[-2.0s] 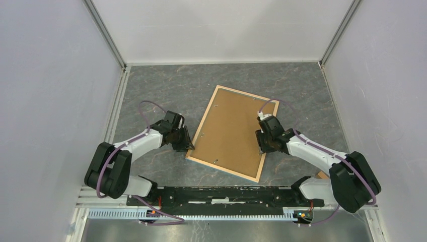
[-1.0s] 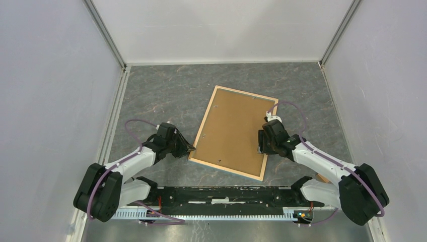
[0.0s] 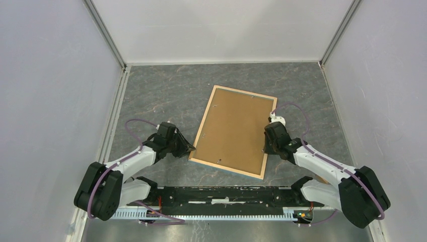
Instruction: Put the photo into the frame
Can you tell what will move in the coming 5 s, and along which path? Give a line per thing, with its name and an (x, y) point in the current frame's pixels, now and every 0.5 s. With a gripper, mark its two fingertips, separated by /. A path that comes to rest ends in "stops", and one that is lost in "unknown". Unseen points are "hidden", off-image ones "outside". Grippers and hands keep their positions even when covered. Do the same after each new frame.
robot's left gripper: (191, 151)/(194, 149) (191, 151)/(193, 149) (190, 155)/(193, 153) (192, 157)/(194, 155) (193, 156)/(194, 155) (193, 156)/(194, 155) (193, 156)/(193, 155) (189, 160)/(193, 156) (184, 133)/(200, 128) (193, 122)/(204, 121) (197, 126)/(203, 126)
robot's right gripper: (265, 149)/(267, 149) (263, 144)/(265, 143) (258, 144)/(266, 143) (259, 147)/(268, 148) (262, 145)/(270, 148) (263, 145)/(269, 148) (262, 143)/(272, 145) (264, 141)/(279, 140) (258, 134)/(275, 129) (261, 137)/(278, 133) (262, 138)/(278, 136)

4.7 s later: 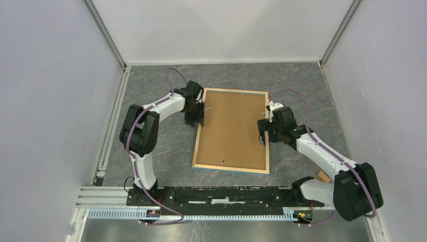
robot's right gripper: (260, 138)/(277, 135) (264, 138)/(276, 136) (266, 141)/(274, 139) (264, 146)/(272, 144) (266, 145)/(275, 144) (266, 144)/(273, 144) (265, 141)/(272, 141) (265, 141)/(271, 141) (264, 143)/(269, 143) (265, 142)/(270, 143) (265, 146)/(270, 146)

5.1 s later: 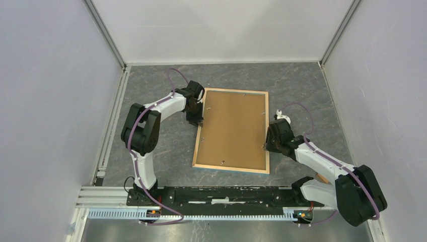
robot's right gripper: (265, 146)/(270, 146) (264, 145)/(269, 146) (265, 145)/(268, 146) (264, 144)/(267, 145) (265, 144)/(268, 145) (263, 141)/(271, 144) (263, 143)/(271, 145) (265, 143)/(268, 144) (262, 141)/(274, 143) (257, 138)/(272, 138) (253, 130)/(268, 129)

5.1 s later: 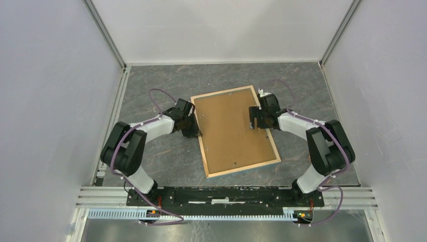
wooden picture frame with brown backing: (233, 130) (238, 131) (237, 134) (237, 134) (237, 134) (230, 139) stops
robot's left gripper: (200, 137)/(203, 136) (214, 152)/(217, 151) (198, 126)/(215, 124) (192, 104)/(209, 103) (198, 111)/(212, 112) (186, 127)/(197, 127) (179, 137)/(185, 138) stops
robot's right gripper: (251, 126)/(266, 125) (243, 106)/(257, 104) (239, 108)/(254, 103) (271, 138)/(289, 139) (269, 148)/(285, 150) (263, 145)/(279, 145) (256, 128)/(272, 126) (263, 141)/(279, 136) (262, 148)/(274, 145) stops

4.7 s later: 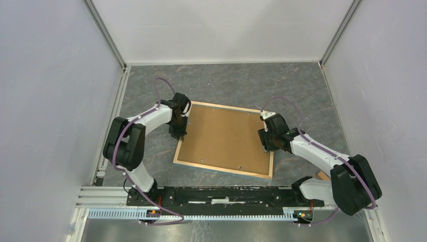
wooden picture frame with brown backing: (228, 138) (228, 138) (228, 138) (228, 138) (228, 138) (227, 137) (225, 130) stops
robot's left gripper: (181, 140)/(183, 140) (181, 140)/(183, 140) (181, 140)/(183, 140) (181, 140)/(183, 140) (181, 140)/(183, 140) (181, 140)/(183, 140) (181, 142)/(183, 142) (185, 155)/(190, 153) (184, 116)/(200, 111) (198, 101)/(213, 99) (200, 106)/(214, 105)
robot's right gripper: (264, 148)/(274, 145) (268, 147)/(273, 145) (265, 146)/(274, 143) (264, 147)/(275, 148) (269, 148)/(274, 150) (270, 149)/(273, 150) (267, 130)/(270, 130) (252, 115)/(265, 113) (259, 135)/(274, 134) (258, 147)/(274, 148) (255, 145)/(270, 148)

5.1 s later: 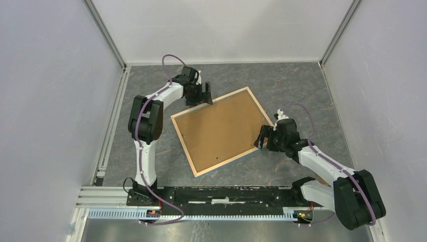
robot's left gripper: (198, 106)/(213, 104) (190, 121)/(202, 117) (189, 136)/(201, 131) (191, 135)/(196, 133) (191, 134)/(196, 133) (192, 134)/(196, 133) (192, 134)/(196, 133) (191, 135)/(194, 134) (190, 141)/(194, 140) (192, 142)/(195, 140) (194, 143)/(197, 140)
robot's right gripper: (255, 144)/(269, 146) (251, 131)/(265, 133) (252, 125)/(266, 124) (255, 126)/(267, 126) (259, 125)/(267, 125) (262, 126)/(266, 126) (262, 124)/(269, 123) (256, 142)/(270, 139) (256, 141)/(261, 140) (250, 133)/(265, 130) (256, 142)/(269, 144)

